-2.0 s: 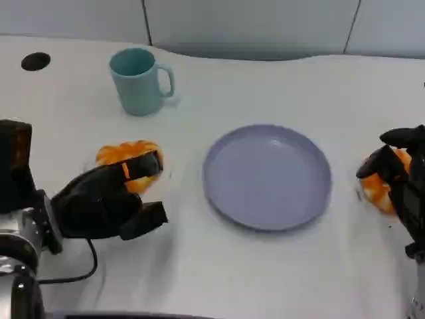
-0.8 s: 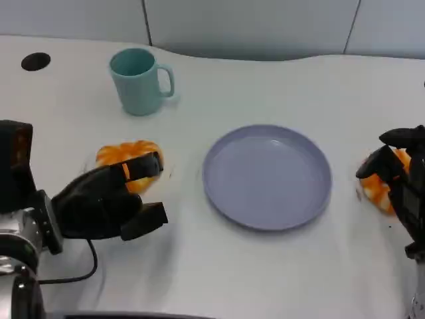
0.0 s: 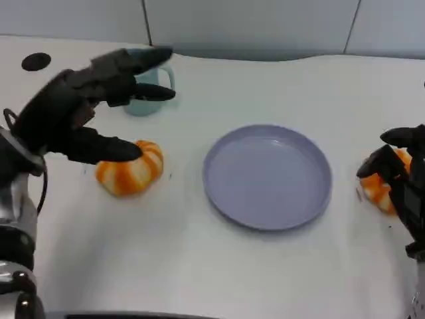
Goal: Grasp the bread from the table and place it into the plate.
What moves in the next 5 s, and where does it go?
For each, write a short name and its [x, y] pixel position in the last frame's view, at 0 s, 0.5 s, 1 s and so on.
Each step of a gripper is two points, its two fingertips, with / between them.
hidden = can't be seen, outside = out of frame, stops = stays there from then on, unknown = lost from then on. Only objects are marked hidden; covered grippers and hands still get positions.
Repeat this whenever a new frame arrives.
orange striped bread: [129, 168] [129, 168] [122, 170] [106, 172] [92, 176] [86, 181] [84, 182] stops
left gripper: [139, 153]/[170, 52] [172, 187]/[186, 116] [162, 196]/[171, 136] [146, 186]/[157, 131] [135, 173]/[149, 130] [134, 160]/[155, 142] [157, 146]/[163, 91] [112, 138]/[131, 76] [97, 169]/[103, 119] [113, 195]/[108, 142] [112, 193]/[104, 145]

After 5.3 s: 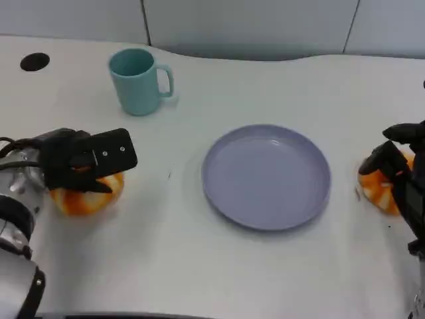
orange striped bread: [86, 185] [90, 193] [94, 200] [96, 206] [95, 207] [95, 207] [97, 206] [99, 204] [99, 200] [92, 198] [102, 167]
left gripper: [111, 191]/[101, 146] [113, 185]/[107, 139] [116, 179]/[113, 132] [119, 167]/[122, 118] [121, 170]/[132, 120] [122, 192]/[136, 143] [123, 209]/[138, 155] [125, 221]/[140, 162] [129, 217]/[136, 174] [124, 218]/[129, 181] [135, 196]/[140, 155]

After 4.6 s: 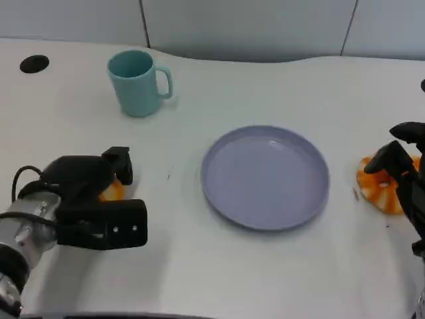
orange striped bread: [90, 197] [105, 159] [127, 135] [179, 139] [226, 151] [237, 158] [241, 163] [244, 166] stops
left gripper: [122, 218]/[127, 182] [139, 190]/[143, 148] [159, 171]/[165, 126] [204, 177]/[217, 135] [243, 190]/[264, 153] [249, 180]/[267, 137] [246, 146]/[256, 79] [173, 113]/[202, 58] [81, 102]/[139, 88] [107, 112]/[149, 103] [112, 112]/[150, 104]
right gripper: [366, 171]/[391, 131] [366, 170]/[392, 131] [365, 171]/[391, 131] [366, 169]/[391, 130] [365, 166]/[391, 128] [362, 164]/[389, 125] [361, 163]/[388, 125] [360, 164]/[386, 127] [362, 166]/[389, 128] stops

